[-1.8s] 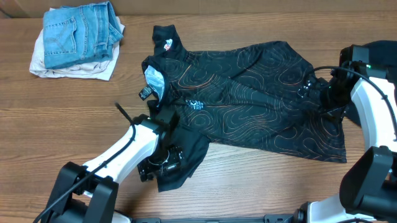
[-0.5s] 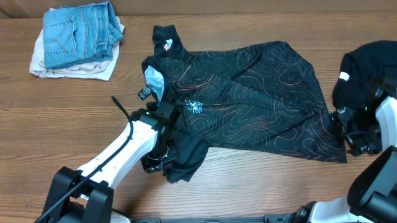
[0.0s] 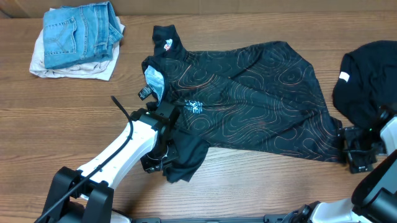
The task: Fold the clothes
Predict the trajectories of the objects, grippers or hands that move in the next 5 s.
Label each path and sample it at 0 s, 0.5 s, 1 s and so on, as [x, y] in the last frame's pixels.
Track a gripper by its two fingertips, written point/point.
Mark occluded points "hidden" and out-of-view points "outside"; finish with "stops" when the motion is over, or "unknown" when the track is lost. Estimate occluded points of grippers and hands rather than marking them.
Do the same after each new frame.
black printed cycling jersey: [239, 101] [239, 101] [241, 102] [245, 104] [231, 113] [200, 108] [222, 91] [250, 93] [244, 97] stops
robot's left gripper: [163, 167]/[163, 167] [162, 168]/[163, 167] [160, 150]/[160, 150] [138, 100]/[138, 100] [60, 74]/[60, 74] outside outside outside [138, 22]/[174, 17] [127, 67]/[169, 58] [161, 149]/[192, 138]
robot's right gripper: [338, 143]/[349, 169] [336, 145]/[344, 167] [341, 159]/[342, 159] outside outside outside outside outside/[323, 8] [337, 10]/[364, 34] [354, 35]/[385, 62] [361, 78]/[387, 105]

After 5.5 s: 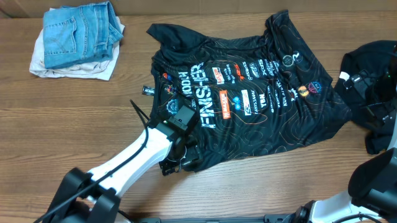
black printed cycling jersey: [244, 97] [242, 98] [237, 98] [235, 98] [234, 98] [235, 100] [234, 100] [231, 96] [231, 87] stops
robot's left gripper: [174, 169]/[195, 159] [185, 171]/[186, 171] [158, 169]/[158, 169] [159, 165]/[160, 165] [160, 165]/[160, 165] [159, 167]/[159, 167] [148, 162]/[148, 162] [150, 142]/[150, 142] [147, 118]/[147, 118] [150, 109]/[151, 108] [151, 103]/[156, 99]
robot's right gripper: [345, 94]/[367, 120] [343, 95]/[365, 122] [330, 113]/[350, 138] [321, 132]/[329, 146] [316, 134]/[320, 142] [320, 146]/[320, 147] [333, 155]/[333, 156] [340, 140]/[340, 140] [333, 122]/[334, 123] [332, 110]/[333, 111] [318, 100]/[320, 106]

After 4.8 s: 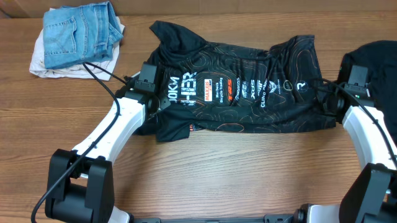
robot's left gripper: [152, 105]/[154, 104] [142, 109]/[157, 101] [149, 138]/[169, 129] [154, 144]/[170, 137] [165, 139]/[165, 139] [175, 103]/[176, 103] [161, 77]/[163, 76] [146, 80]/[170, 71] [145, 85]/[171, 76] stops
robot's right gripper: [323, 98]/[323, 99] [315, 94]/[328, 120] [308, 98]/[320, 116] [307, 98]/[320, 116] [307, 98]/[320, 116] [307, 96]/[319, 114] [308, 93]/[320, 111] [303, 97]/[314, 116] [288, 108]/[296, 125] [288, 106]/[294, 118] [293, 101]/[293, 101]

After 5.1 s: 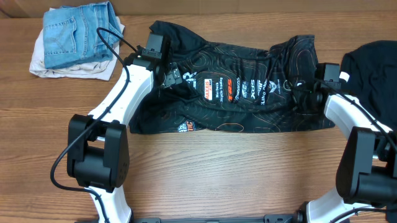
robot's left gripper: [144, 87]/[171, 77] [145, 80]/[172, 70] [156, 78]/[175, 73] [188, 112]/[198, 110] [192, 101]/[193, 101] [188, 94]/[189, 93] [175, 91]/[177, 90] [145, 83]/[147, 83] [171, 99]/[171, 99] [184, 121]/[184, 121] [159, 118]/[159, 118]
robot's right gripper: [294, 99]/[295, 101] [298, 87]/[300, 90] [316, 75]/[329, 93] [266, 103]/[272, 110] [266, 112]/[266, 112] [270, 111]/[271, 112] [266, 104]/[268, 106] [290, 106]/[292, 108] [316, 95]/[321, 99] [324, 103]/[324, 103] [319, 114]/[319, 114]

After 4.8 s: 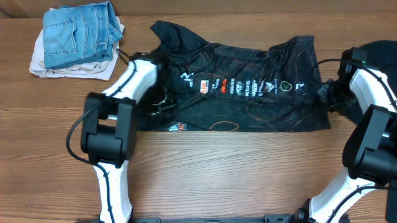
robot's left gripper: [168, 120]/[168, 120] [158, 118]/[158, 118] [158, 118]/[158, 118] [158, 118]/[158, 118] [154, 106]/[157, 105] [152, 106]/[160, 104] [151, 106]/[161, 104] [151, 106]/[161, 104] [147, 97]/[156, 95] [155, 83]/[157, 82] [163, 94]/[165, 94]
robot's right gripper: [324, 107]/[325, 108] [316, 119]/[316, 119] [304, 121]/[304, 121] [310, 124]/[310, 124] [316, 112]/[318, 114] [306, 101]/[314, 111] [301, 103]/[309, 114] [307, 99]/[309, 102] [322, 96]/[324, 99] [316, 91]/[318, 92] [281, 106]/[283, 107]

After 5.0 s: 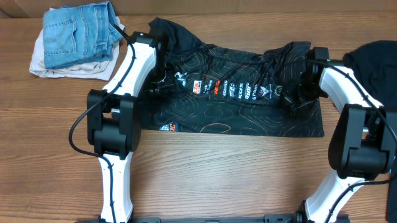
black printed cycling jersey: [222, 89] [222, 88] [222, 87] [222, 87] [222, 87] [222, 87] [230, 90] [236, 93] stops
robot's left gripper: [163, 94]/[165, 94] [164, 96]/[166, 96] [159, 93]/[160, 93] [142, 74]/[142, 74] [144, 95]/[145, 95] [149, 112]/[149, 111] [133, 123]/[133, 123] [137, 96]/[152, 92] [163, 41]/[186, 31] [176, 50]/[191, 39] [184, 50]/[184, 50]
robot's right gripper: [281, 106]/[283, 107] [278, 101]/[280, 104] [284, 96]/[285, 98] [316, 97]/[316, 98] [312, 117]/[312, 117] [309, 125]/[309, 125] [328, 134]/[328, 134] [339, 95]/[351, 109] [303, 43]/[324, 59] [302, 51]/[322, 67] [307, 45]/[327, 59]

